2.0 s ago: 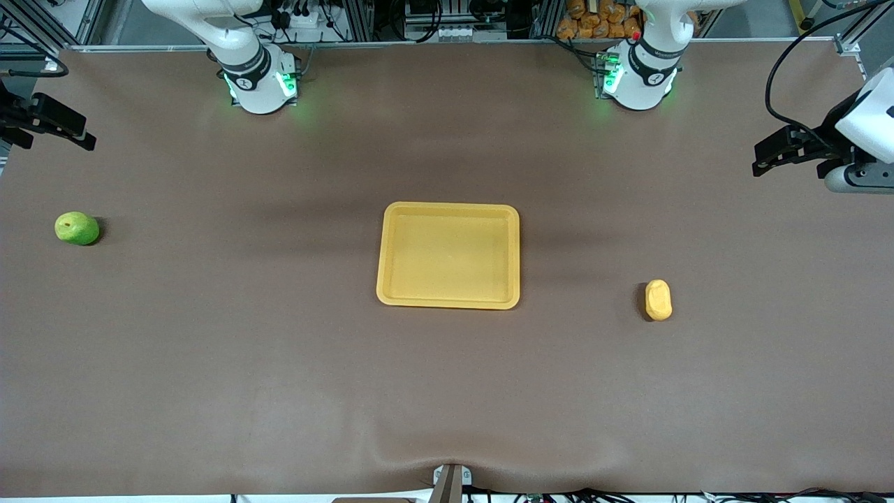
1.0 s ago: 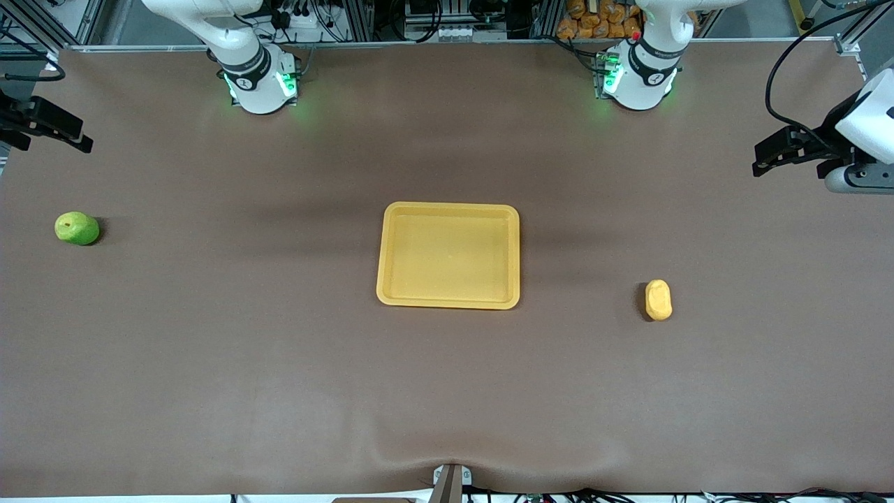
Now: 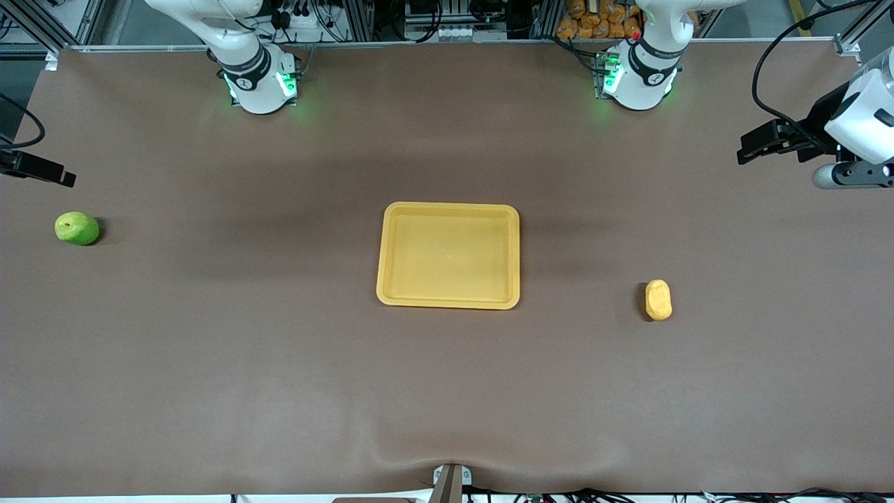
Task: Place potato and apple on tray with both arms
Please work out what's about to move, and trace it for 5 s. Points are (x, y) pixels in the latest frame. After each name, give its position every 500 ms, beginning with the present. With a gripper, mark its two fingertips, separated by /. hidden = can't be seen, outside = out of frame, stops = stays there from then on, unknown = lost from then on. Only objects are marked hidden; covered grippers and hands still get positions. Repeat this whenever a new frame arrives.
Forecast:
robot's left gripper: (745, 164)/(802, 161) (777, 201)/(836, 195) (728, 247)/(779, 246) (686, 258)/(732, 259) (674, 267)/(717, 268) (666, 283)/(707, 283) (659, 294)/(698, 294) (652, 299)/(689, 298) (650, 303)/(686, 302) (647, 307)/(679, 305) (650, 308)/(671, 306)
robot's right gripper: (23, 172)/(73, 181) (12, 185)/(61, 194) (2, 200)/(51, 210) (4, 204)/(49, 214) (15, 207)/(58, 216) (21, 217)/(61, 224) (24, 229)/(63, 233) (33, 231)/(71, 235) (39, 229)/(75, 232) (42, 228)/(77, 231) (53, 228)/(87, 229)

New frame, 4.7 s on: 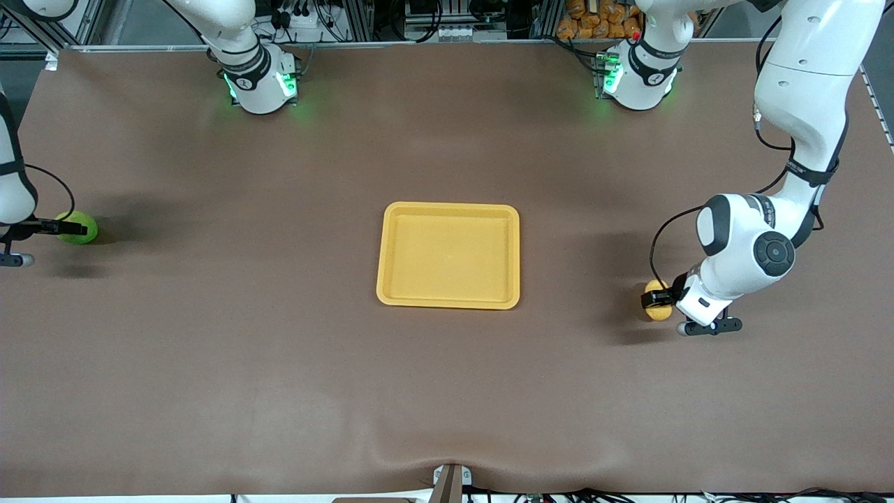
green apple: (77, 228) (75, 226) (74, 225) (67, 232) (73, 238) (96, 244) (121, 246) (154, 246) (192, 247) (233, 246) (289, 241)
yellow potato: (658, 299) (641, 281) (621, 264) (542, 260) hidden hidden hidden hidden hidden (496, 251) (496, 251)
robot's left gripper: (646, 308)/(672, 305) (654, 304)/(676, 302) (611, 270)/(635, 268) (526, 255)/(549, 248) (483, 264)/(504, 256) (488, 257)/(509, 251) (476, 263)/(511, 251) (502, 279)/(539, 263) (581, 292)/(623, 277) (655, 256)/(705, 247) (701, 238)/(755, 232)
robot's right gripper: (49, 228)/(83, 230) (53, 226)/(86, 228) (55, 227)/(85, 224) (44, 236)/(75, 230) (52, 248)/(83, 238) (76, 248)/(104, 236) (104, 252)/(134, 241) (134, 253)/(165, 245) (174, 252)/(207, 248) (217, 247)/(251, 247) (272, 240)/(306, 245)

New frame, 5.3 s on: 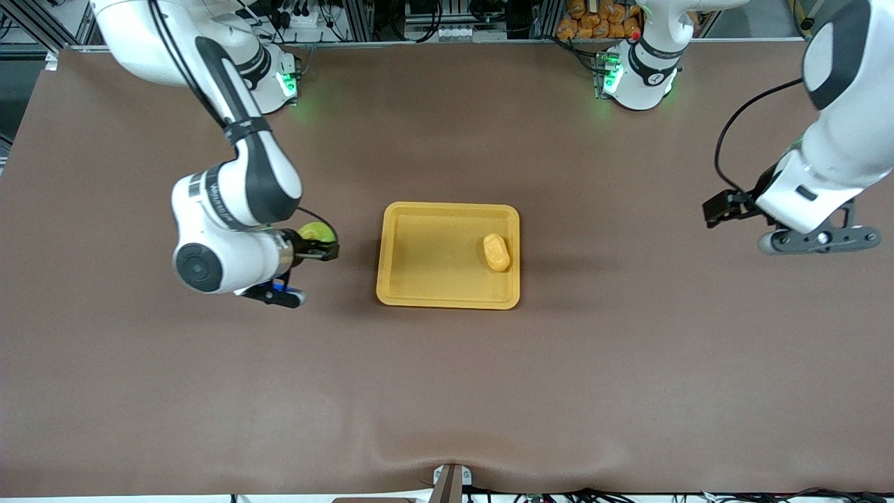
green apple: (317, 239) (368, 238) (385, 240) (399, 243) (407, 246) stops
robot's left gripper: (715, 226)/(772, 223) (750, 193)/(811, 192) (744, 178)/(804, 179) (753, 173)/(815, 176) (757, 178)/(817, 180) (770, 181)/(834, 181) (763, 180)/(828, 181) stops
robot's right gripper: (302, 237)/(336, 244) (351, 234)/(383, 244) (366, 236)/(397, 248) (385, 237)/(414, 249) (391, 242)/(419, 255) (396, 240)/(424, 254) (391, 239)/(424, 254) (367, 250)/(401, 268) (335, 266)/(369, 288) (282, 275)/(317, 301) (224, 264)/(259, 292)

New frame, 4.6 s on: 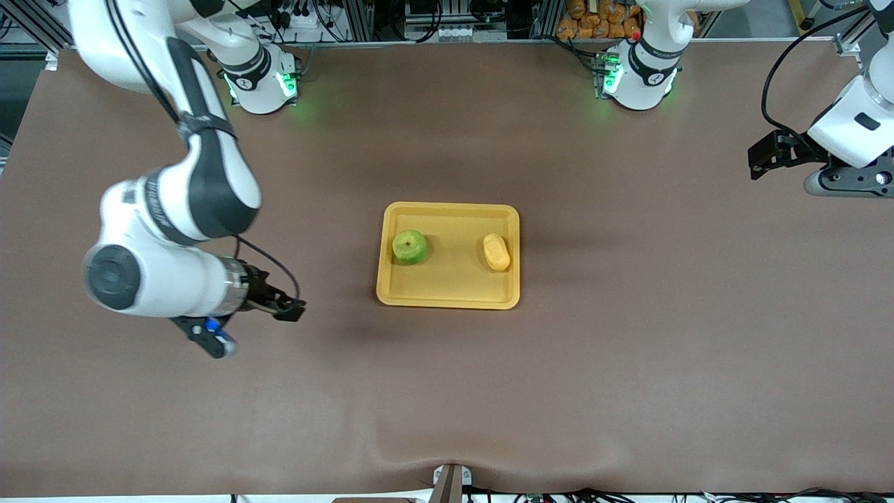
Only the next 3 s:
robot's right gripper: (266, 277)/(300, 304) (211, 262)/(248, 288) (169, 232)/(211, 252) (120, 181)/(170, 191) (77, 143)/(134, 143) (68, 137)/(127, 135) (63, 139)/(123, 136)

